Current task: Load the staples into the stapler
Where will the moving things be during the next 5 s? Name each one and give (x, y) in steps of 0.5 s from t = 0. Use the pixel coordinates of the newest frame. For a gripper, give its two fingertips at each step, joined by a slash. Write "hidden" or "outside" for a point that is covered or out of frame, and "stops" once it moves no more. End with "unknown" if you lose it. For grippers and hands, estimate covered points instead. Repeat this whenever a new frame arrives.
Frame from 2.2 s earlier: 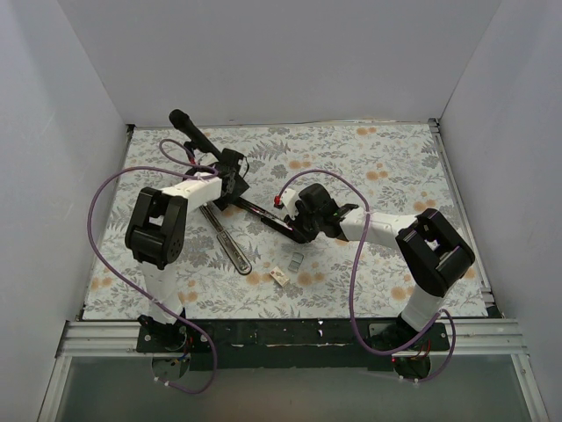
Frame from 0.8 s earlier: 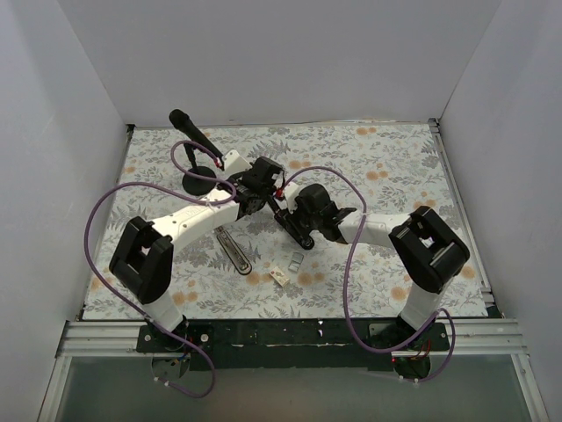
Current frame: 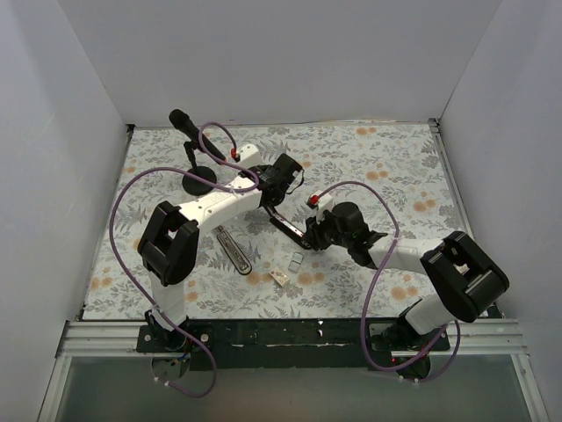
black stapler: (288, 229) (287, 230) hidden hidden hidden (278, 207) (278, 207) (278, 207) (278, 207) (287, 206) (327, 206)
robot's left gripper: (253, 190)/(258, 187) (257, 191)/(261, 188) (281, 204)/(285, 202) (283, 224)/(302, 216) (259, 206)/(287, 190) (184, 207)/(214, 192) (174, 208)/(206, 196) stops
robot's right gripper: (303, 236)/(309, 231) (299, 236)/(302, 234) (302, 232)/(310, 225) (325, 224)/(336, 219) (313, 218)/(323, 212) (288, 199)/(294, 195) (289, 207)/(294, 203) (290, 209)/(295, 207) (277, 198)/(290, 189) (286, 219)/(291, 214) (342, 216)/(349, 213)

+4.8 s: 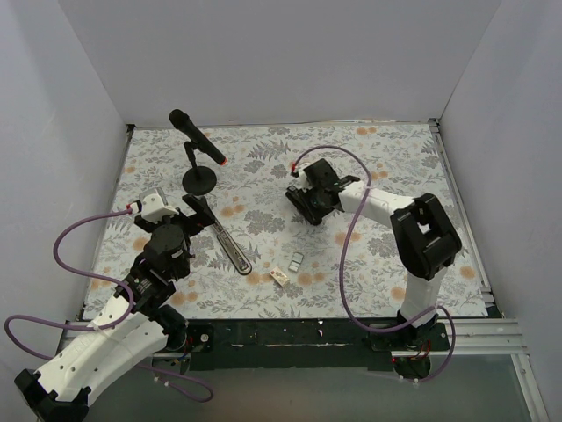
black stapler: (304, 206) (372, 206) (377, 206) stops
robot's left gripper: (171, 209)/(203, 196) (171, 209)/(203, 196) (169, 210)/(201, 196) (166, 210)/(196, 195) (163, 211)/(192, 195) (163, 211)/(192, 195) (164, 211)/(194, 195) (164, 210)/(193, 195) (161, 211)/(190, 194) (150, 216)/(176, 195) (146, 216)/(171, 194)
robot's right gripper: (311, 216)/(318, 212) (378, 217)/(387, 217) (345, 206)/(361, 200) (291, 252)/(299, 239) (292, 260)/(296, 253) (294, 263)/(297, 257) (294, 263)/(296, 259) (294, 261)/(295, 258) (285, 251)/(287, 248) (245, 239)/(247, 237) (231, 245)/(233, 243)

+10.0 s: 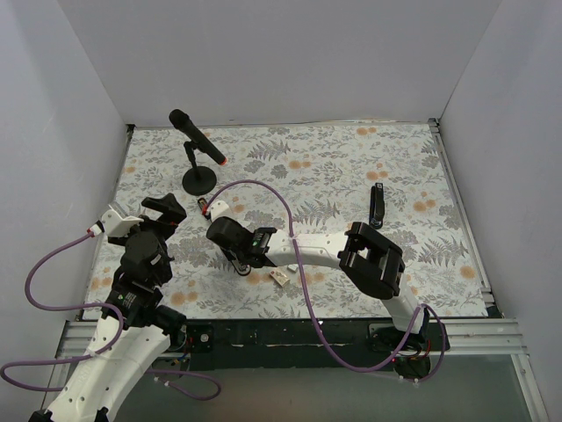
robot's left gripper: (146, 215)/(170, 193) (146, 215)/(170, 193) (147, 215)/(170, 193) (147, 215)/(171, 193) (147, 215)/(171, 193) (147, 215)/(170, 193) (147, 215)/(171, 193) (147, 215)/(171, 193) (147, 215)/(171, 193) (155, 214)/(180, 193) (160, 215)/(186, 194)
robot's right gripper: (228, 244)/(230, 242) (229, 244)/(231, 243) (230, 245)/(232, 243) (230, 244)/(232, 243) (230, 244)/(232, 243) (230, 244)/(232, 243) (230, 244)/(233, 242) (229, 244)/(233, 242) (229, 247)/(238, 241) (245, 264)/(255, 254) (242, 265)/(250, 253)

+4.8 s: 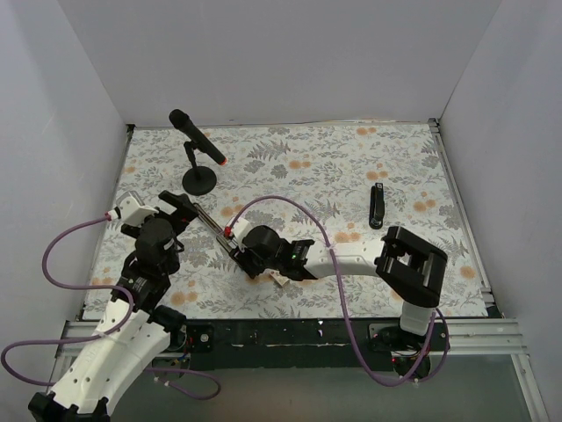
silver stapler: (222, 238) (222, 238) (220, 241) (220, 242) (220, 242) (225, 241) (233, 242) stops
robot's left gripper: (158, 214)/(184, 194) (163, 215)/(189, 195) (172, 222)/(198, 203) (177, 233)/(194, 218) (186, 224)/(191, 219) (186, 214)/(191, 208) (209, 221)/(214, 215) (225, 223)/(231, 215) (229, 220)/(237, 209) (189, 214)/(214, 194) (166, 215)/(194, 198)
robot's right gripper: (240, 265)/(248, 253) (244, 262)/(250, 254) (247, 258)/(249, 255) (248, 258)/(250, 255) (248, 258)/(250, 255) (249, 257)/(251, 254) (250, 255)/(252, 252) (251, 254)/(254, 251) (253, 251)/(261, 243) (249, 238)/(256, 230) (245, 245)/(250, 239)

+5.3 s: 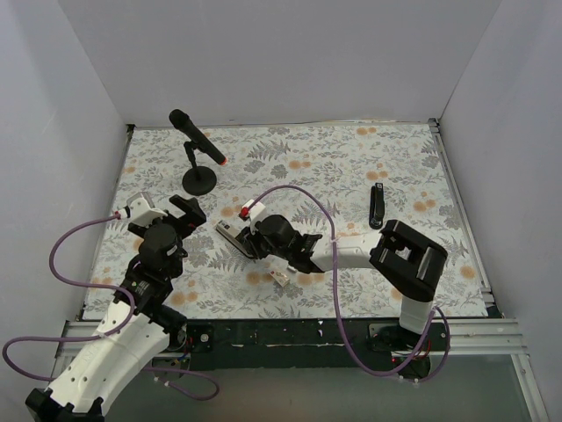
silver stapler: (235, 239) (234, 238) (235, 237) (248, 232) (310, 218) (346, 211) (347, 211) (348, 211) (350, 211) stops
robot's left gripper: (166, 214)/(194, 198) (164, 214)/(192, 197) (161, 214)/(188, 196) (162, 213)/(189, 196) (164, 213)/(191, 196) (164, 213)/(191, 196) (164, 213)/(191, 196) (164, 213)/(191, 196) (164, 213)/(191, 196) (163, 212)/(191, 197) (146, 209)/(177, 196)
robot's right gripper: (245, 245)/(250, 241) (235, 241)/(245, 231) (231, 246)/(243, 231) (250, 240)/(255, 234) (333, 220)/(341, 217) (344, 216)/(356, 214) (352, 199)/(354, 199) (350, 217)/(350, 217) (346, 232)/(346, 232) (348, 191)/(365, 188) (405, 194)/(436, 197)

